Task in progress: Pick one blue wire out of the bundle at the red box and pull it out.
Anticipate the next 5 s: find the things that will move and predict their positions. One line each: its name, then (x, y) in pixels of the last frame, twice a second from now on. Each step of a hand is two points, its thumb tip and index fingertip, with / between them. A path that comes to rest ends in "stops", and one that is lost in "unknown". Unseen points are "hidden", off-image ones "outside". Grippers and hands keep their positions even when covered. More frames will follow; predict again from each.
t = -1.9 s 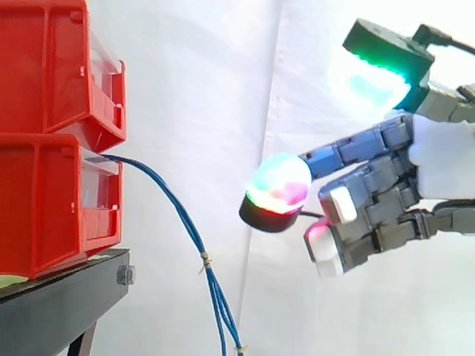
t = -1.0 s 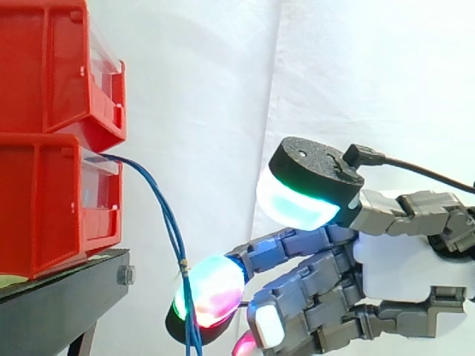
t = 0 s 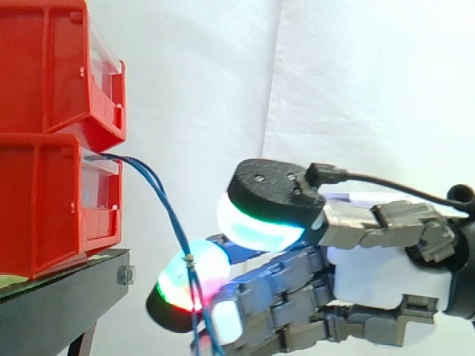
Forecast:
blue wire: (181, 239) (168, 235) (166, 235) (163, 234) (162, 234) (162, 234) (164, 233) (168, 231) (179, 225) (203, 214) (251, 188)
blue wire: (182, 238) (169, 234) (167, 233) (165, 232) (164, 232) (164, 232) (166, 231) (171, 228) (182, 222) (204, 211) (252, 186)
blue wire: (179, 240) (161, 237) (159, 237) (157, 237) (157, 237) (157, 237) (161, 235) (166, 233) (178, 227) (201, 215) (249, 188)
five-fingered robot hand: (242, 224)/(189, 279) (215, 221)/(160, 273) (212, 236)/(154, 286) (209, 251)/(148, 298) (202, 261)/(147, 296) (196, 267)/(147, 294) (195, 262)/(150, 287) (196, 252)/(156, 276) (203, 235)/(166, 261) (221, 207)/(185, 240) (275, 179)/(240, 215)

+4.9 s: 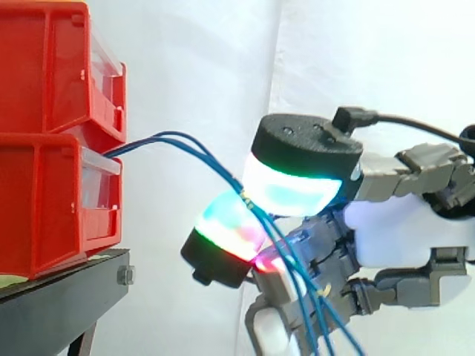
blue wire: (245, 199) (276, 145) (295, 110) (292, 98) (287, 83) (283, 76) (278, 69) (278, 64) (279, 60) (279, 62) (280, 66)
blue wire: (246, 197) (277, 143) (295, 108) (292, 96) (287, 81) (283, 74) (278, 67) (278, 60) (278, 54) (279, 56) (280, 60)
blue wire: (243, 199) (276, 146) (295, 112) (292, 100) (287, 84) (284, 78) (280, 71) (280, 66) (282, 61) (282, 63) (283, 67)
five-fingered robot hand: (264, 188)/(230, 225) (316, 140)/(277, 175) (348, 101)/(308, 142) (364, 82)/(315, 131) (388, 74)/(327, 118) (392, 65)/(338, 111) (396, 57)/(350, 105) (412, 55)/(363, 98) (430, 55)/(377, 90) (431, 59)/(380, 96) (427, 67)/(381, 105)

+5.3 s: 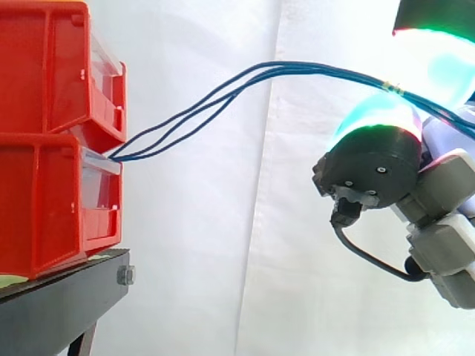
blue wire: (282, 71) (282, 72) (286, 75) (288, 79) (289, 82) (267, 118) (210, 201) (182, 231) (178, 230) (179, 231) (174, 231)
blue wire: (281, 64) (282, 66) (286, 65) (288, 68) (289, 71) (269, 110) (213, 196) (184, 229) (179, 228) stops
blue wire: (284, 73) (284, 73) (288, 76) (291, 81) (292, 83) (266, 120) (199, 206) (167, 239) (163, 237) stops
five-fingered robot hand: (420, 76)/(381, 113) (405, 59)/(381, 114) (410, 81)/(381, 121) (414, 91)/(380, 124) (422, 96)/(378, 122) (432, 110)/(390, 142) (438, 137)/(418, 189) (444, 181)/(424, 268) (383, 228)/(346, 323) (276, 270)/(223, 347) (196, 320)/(134, 355)

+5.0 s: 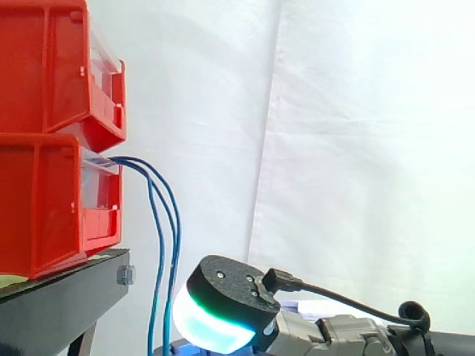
five-fingered robot hand: (196, 320)/(134, 355) (208, 320)/(140, 355) (232, 346)/(164, 355) (239, 355)/(171, 355) (221, 355)/(149, 355) (206, 355)/(131, 355) (216, 355)/(144, 355) (235, 355)/(172, 355) (226, 355)/(172, 355) (204, 355)/(154, 355) (205, 355)/(165, 355)

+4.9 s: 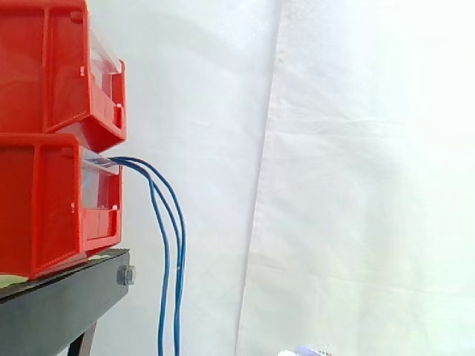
blue wire: (178, 234) (183, 234) (188, 233) (193, 232) (219, 210) (239, 200) (265, 198) (292, 198) (312, 196) (311, 197) (309, 193)
blue wire: (184, 230) (186, 226) (189, 224) (191, 221) (215, 196) (232, 189) (258, 196) (287, 206) (307, 205) (307, 201) (305, 193)
blue wire: (165, 239) (168, 239) (168, 238) (168, 237) (177, 236) (180, 235) stops
five-fingered robot hand: (204, 355)/(163, 355) (208, 355)/(173, 355) (213, 355)/(177, 355) (218, 355)/(181, 355) (243, 345)/(212, 339) (276, 317)/(242, 316) (315, 292)/(282, 299) (357, 270)/(324, 283) (416, 263)/(378, 277) (440, 255)/(404, 280) (431, 232)/(411, 275)

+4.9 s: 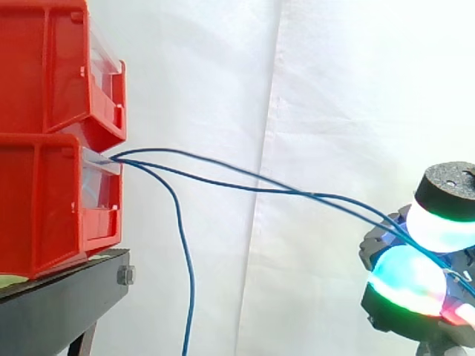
blue wire: (309, 194) (309, 189) (309, 190) (309, 191) (309, 193) (309, 192) (309, 188) (307, 183) (300, 194) (293, 203) (290, 194)
blue wire: (304, 194) (306, 186) (307, 181) (305, 190) (307, 188) (303, 189) (302, 188) (306, 172) (304, 165) (303, 161) (303, 149)
blue wire: (182, 234) (184, 233) (184, 233) (185, 233) (186, 233) (191, 232) (195, 231) stops
five-fingered robot hand: (429, 230)/(410, 276) (439, 240)/(413, 271) (427, 222)/(413, 269) (435, 235)/(415, 271) (428, 223)/(416, 272) (438, 234)/(419, 271) (453, 249)/(419, 267) (425, 210)/(413, 259) (407, 194)/(412, 254) (411, 201)/(410, 248) (404, 187)/(401, 228)

